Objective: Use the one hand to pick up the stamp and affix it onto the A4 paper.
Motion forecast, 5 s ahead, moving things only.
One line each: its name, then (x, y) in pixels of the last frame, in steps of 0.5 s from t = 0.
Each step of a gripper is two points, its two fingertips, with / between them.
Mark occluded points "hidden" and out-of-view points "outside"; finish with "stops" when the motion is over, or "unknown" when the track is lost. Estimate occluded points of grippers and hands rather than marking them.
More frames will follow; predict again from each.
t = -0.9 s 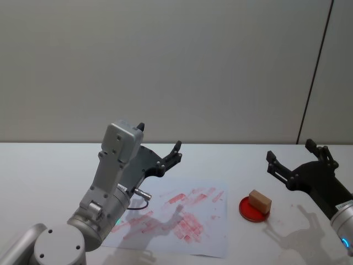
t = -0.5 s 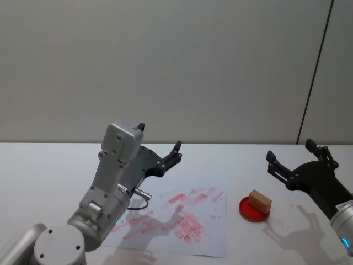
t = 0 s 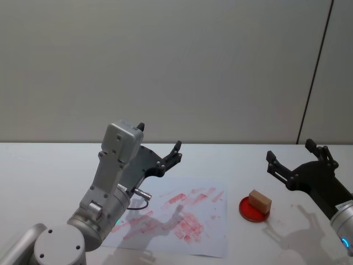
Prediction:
wooden block stamp: (260, 202) (260, 202) (260, 202) (260, 202) (260, 202) (260, 202) (259, 202) (258, 199) (234, 187) (210, 204) (198, 216)
robot's right gripper: (271, 155)/(307, 144) (278, 165)/(314, 152) (283, 188)/(317, 173) (265, 200)/(295, 183) (250, 204)/(277, 187) (245, 203)/(268, 188) (249, 198)/(260, 192) (250, 195)/(256, 191) (226, 183)/(232, 179) (201, 201)/(207, 196) (185, 219)/(191, 214)

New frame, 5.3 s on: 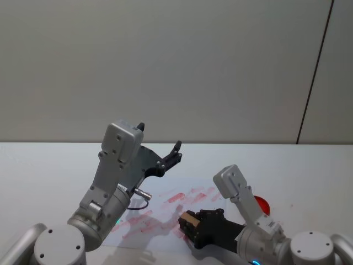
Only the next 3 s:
wooden block stamp: (190, 223) (193, 222) (214, 200) (240, 175) (261, 184) (262, 191) (260, 197)
robot's right gripper: (183, 223)/(188, 217) (187, 223)/(192, 217) (193, 192)/(199, 188) (235, 171)/(242, 167) (256, 181)/(263, 177) (255, 188)/(261, 184) (247, 193)/(263, 183)

